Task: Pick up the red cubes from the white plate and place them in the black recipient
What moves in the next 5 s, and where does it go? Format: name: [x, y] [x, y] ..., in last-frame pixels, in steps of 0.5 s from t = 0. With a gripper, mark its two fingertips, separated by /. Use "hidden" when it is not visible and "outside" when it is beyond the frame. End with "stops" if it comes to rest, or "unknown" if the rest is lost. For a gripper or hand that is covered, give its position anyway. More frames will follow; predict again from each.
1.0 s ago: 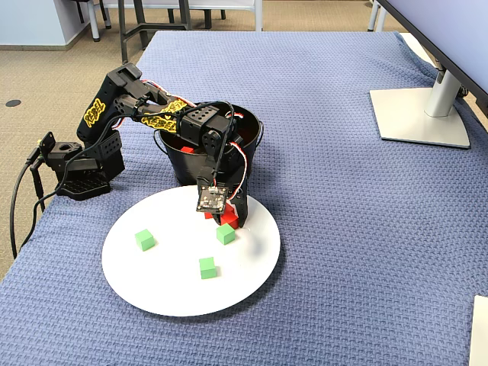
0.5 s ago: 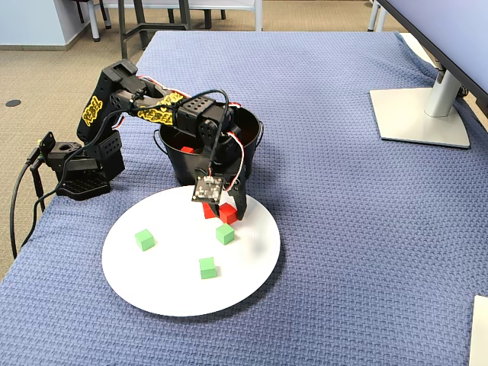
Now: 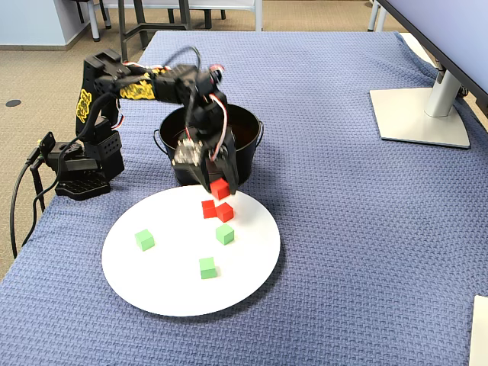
red cube: [220, 188] [215, 173] [211, 157] [207, 145] hidden hidden hidden hidden hidden hidden [207, 145]
red cube: [224, 212] [224, 212] [224, 212] [224, 212] [224, 212] [224, 212] [224, 212] [224, 212] [222, 183] [218, 147] [212, 123]
gripper: [216, 196]/[223, 197] [219, 134]/[226, 132] [216, 114]/[241, 103] [216, 156]/[242, 145] [203, 210]/[227, 197] [213, 219]/[236, 206] [221, 216]/[242, 205] [223, 220]/[240, 210] [225, 220]/[227, 219] [221, 162]/[224, 161] [211, 126]/[218, 122]

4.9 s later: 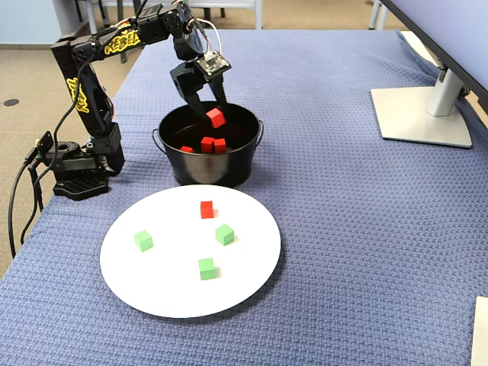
red cube: [216, 117] [199, 143] hidden hidden hidden hidden hidden hidden [191, 148] stops
red cube: [207, 210] [207, 210] [207, 210] [207, 210] [206, 207] [205, 205] [204, 190] [203, 169] [203, 151] stops
gripper: [215, 123]/[218, 122] [220, 138]/[247, 125] [201, 193]/[227, 192] [196, 212]/[217, 212] [197, 213]/[216, 210] [199, 212]/[202, 211] [200, 184]/[202, 184] [212, 124]/[214, 123] [210, 117]/[230, 108] [200, 148]/[205, 147] [177, 181]/[177, 181]

